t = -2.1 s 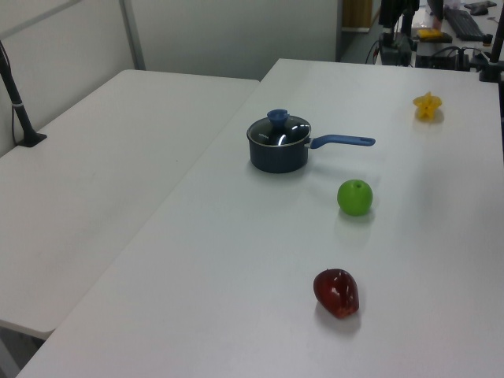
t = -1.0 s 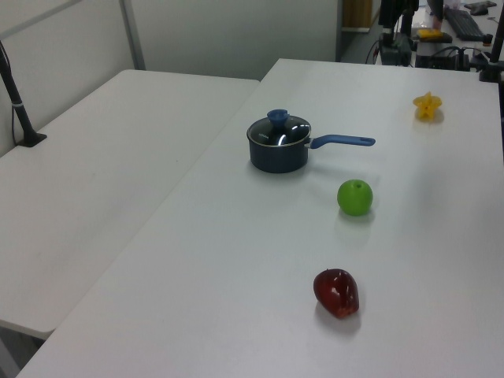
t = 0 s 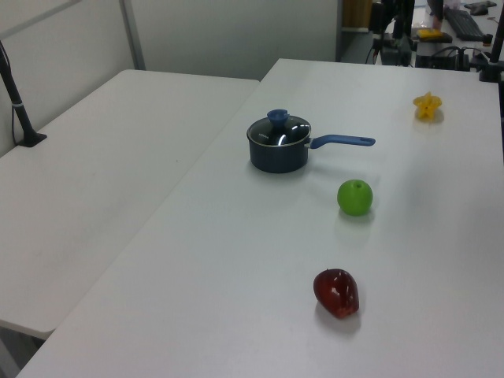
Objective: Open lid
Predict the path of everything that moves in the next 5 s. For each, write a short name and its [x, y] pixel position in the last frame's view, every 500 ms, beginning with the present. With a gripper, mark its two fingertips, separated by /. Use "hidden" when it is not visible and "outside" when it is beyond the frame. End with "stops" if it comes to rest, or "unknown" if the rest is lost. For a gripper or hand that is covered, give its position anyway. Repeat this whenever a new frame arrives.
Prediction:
glass lid with blue knob: [279, 129] [279, 129] [279, 129] [279, 129] [279, 129] [279, 129] [279, 129] [277, 130] [276, 128] [280, 116] [292, 98]
gripper: [397, 39]/[379, 49] [359, 58]/[330, 62] [326, 81]/[294, 80] [307, 95]/[276, 94] [297, 104]/[266, 103] [292, 109]/[261, 108] [291, 117]/[260, 118] [287, 120]/[263, 120] [286, 120]/[266, 120] [287, 108]/[267, 108] [299, 90]/[279, 90]

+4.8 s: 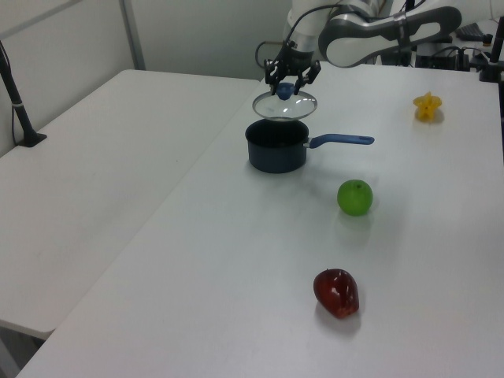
glass lid with blue knob: [285, 104] [304, 86] [333, 83] [337, 97] [338, 107] [339, 112] stops
gripper: [293, 94]/[273, 94] [311, 76]/[291, 77] [341, 73]/[323, 74] [345, 88]/[327, 89] [346, 98]/[328, 99] [347, 104]/[329, 104] [347, 104]/[329, 104] [349, 105]/[329, 106] [356, 86]/[328, 88] [370, 66]/[340, 73] [389, 56]/[364, 65]

